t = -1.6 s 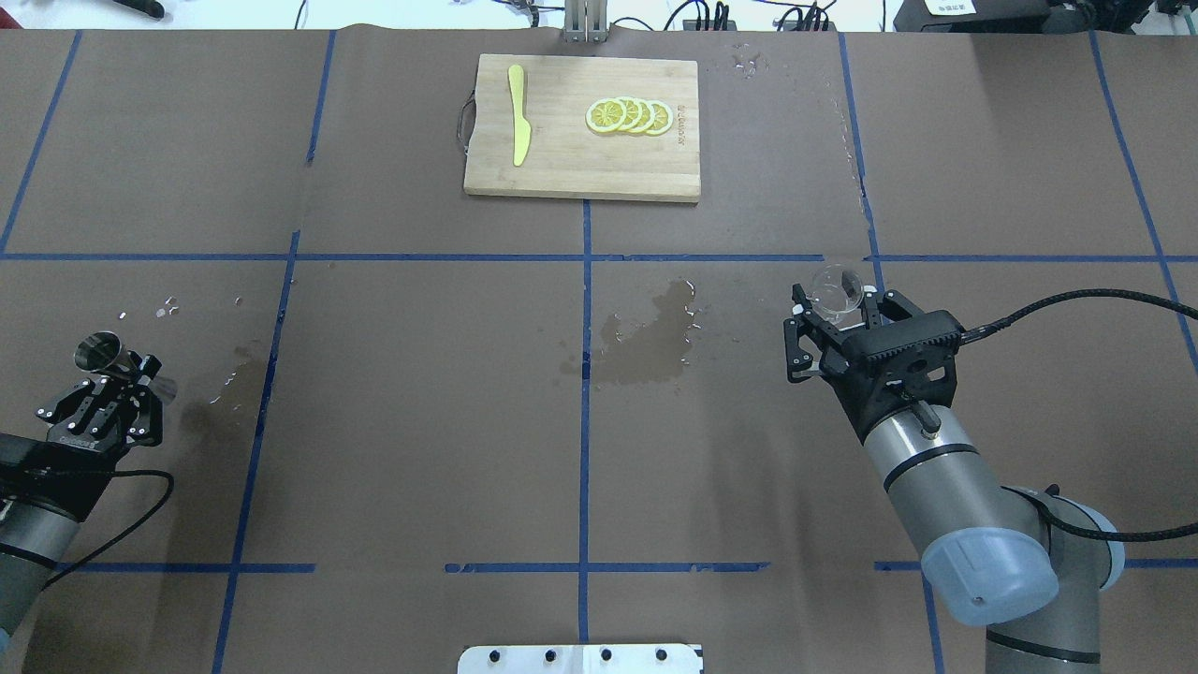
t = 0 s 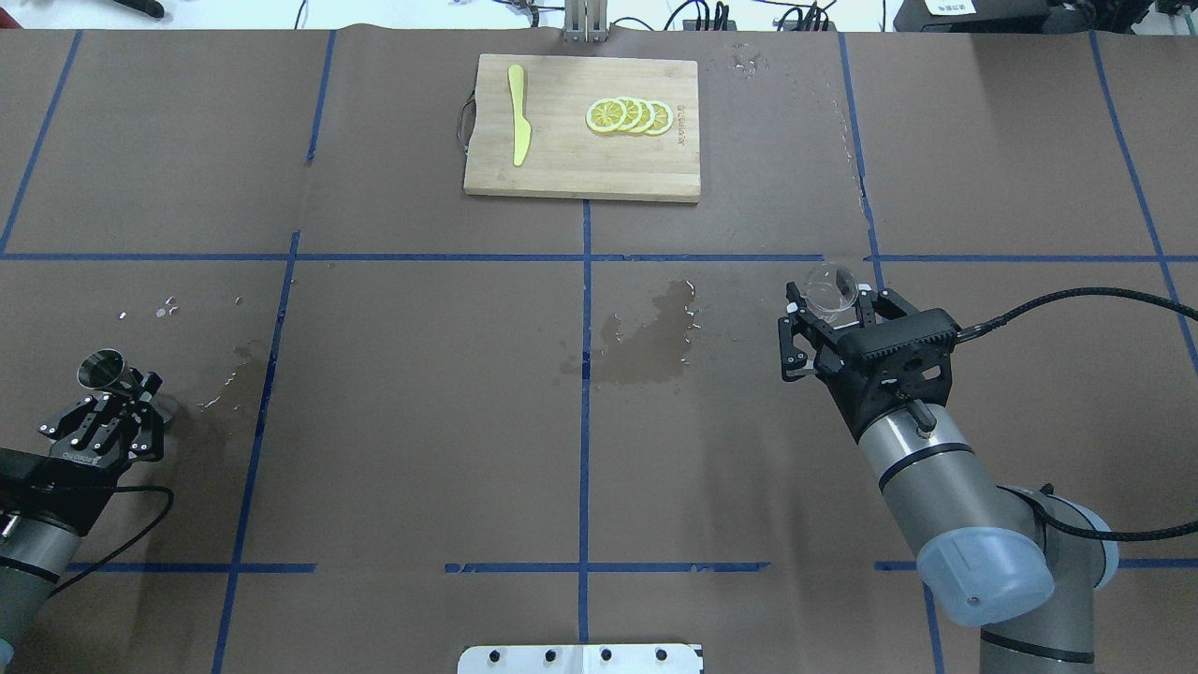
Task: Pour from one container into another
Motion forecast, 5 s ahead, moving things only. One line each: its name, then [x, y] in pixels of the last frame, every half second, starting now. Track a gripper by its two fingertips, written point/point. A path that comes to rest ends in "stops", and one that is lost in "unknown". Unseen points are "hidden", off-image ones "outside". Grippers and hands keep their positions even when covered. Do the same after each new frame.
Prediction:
clear glass cup: [829, 290] [829, 290] [829, 290] [829, 290] [829, 290] [829, 290] [829, 290] [831, 292] [838, 296] [849, 301] [885, 323]
robot's left gripper: [134, 371]/[150, 374] [140, 375]/[155, 378] [144, 378]/[160, 381] [140, 378]/[169, 385] [125, 382]/[179, 395] [87, 400]/[152, 423] [55, 444]/[113, 479] outside/[41, 513] outside/[48, 406] outside/[44, 219] outside
robot's right gripper: [791, 284]/[835, 272] [791, 285]/[835, 273] [791, 284]/[835, 272] [791, 284]/[835, 272] [791, 285]/[835, 273] [791, 285]/[835, 273] [791, 285]/[834, 273] [793, 285]/[836, 274] [802, 289]/[844, 280] [811, 292]/[853, 285] [839, 315]/[876, 309]

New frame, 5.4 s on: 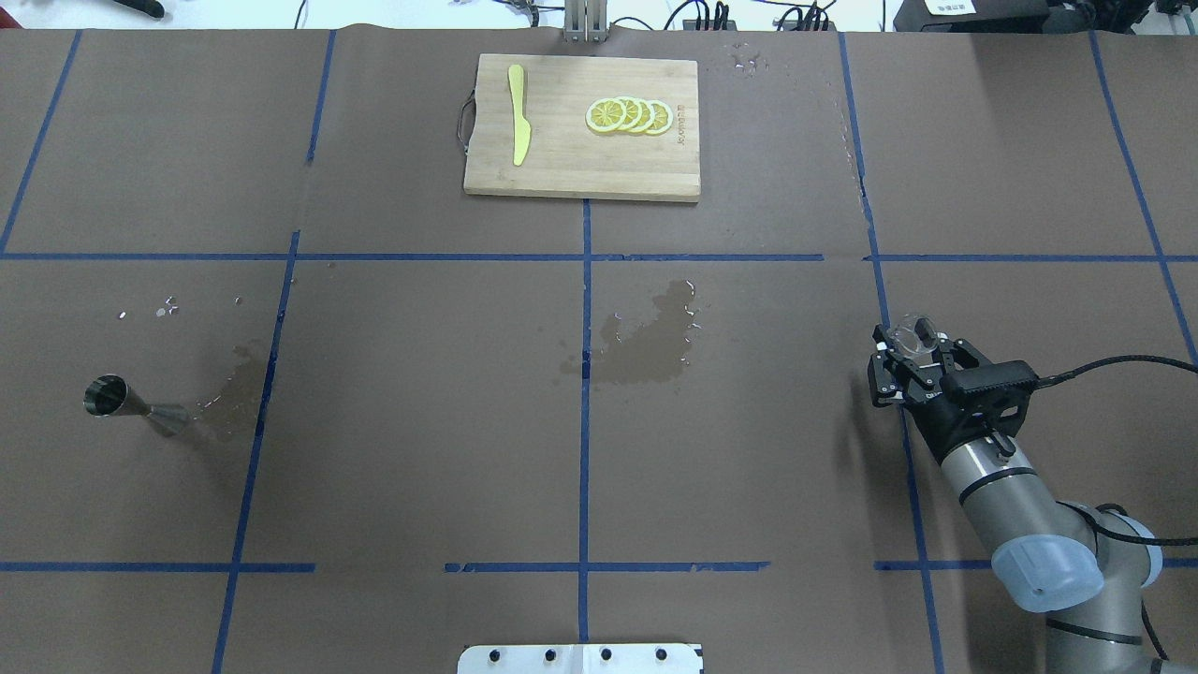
clear glass cup: [913, 341] [928, 355] [936, 371] [932, 382] [932, 388] stops
robot's right gripper: [880, 328]/[916, 322] [904, 338]/[940, 334] [902, 357]/[937, 354] [898, 367]/[933, 363] [895, 373]/[930, 369] [890, 379]/[941, 372] [887, 381]/[943, 373] [888, 380]/[940, 373] [888, 392]/[952, 381] [913, 409]/[977, 393] [956, 452]/[1019, 430]

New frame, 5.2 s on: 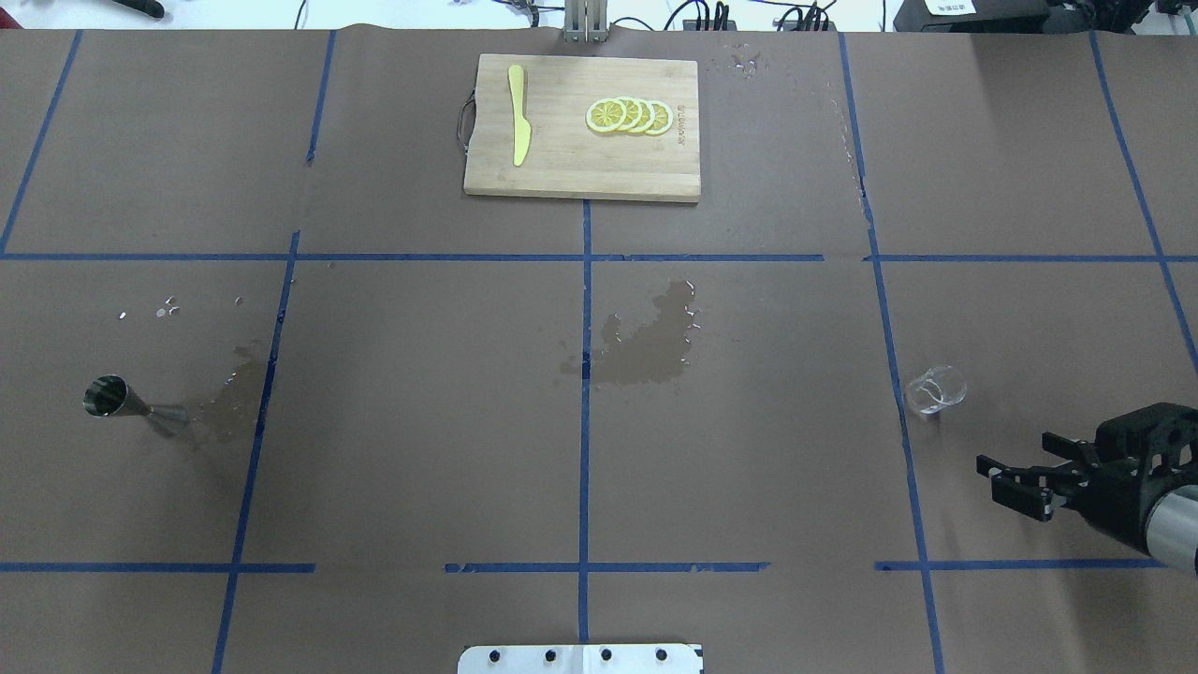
robot's right gripper: [980, 457]/[1042, 436] [1056, 408]/[1119, 389] [1155, 362]/outside outside outside outside outside outside outside outside outside

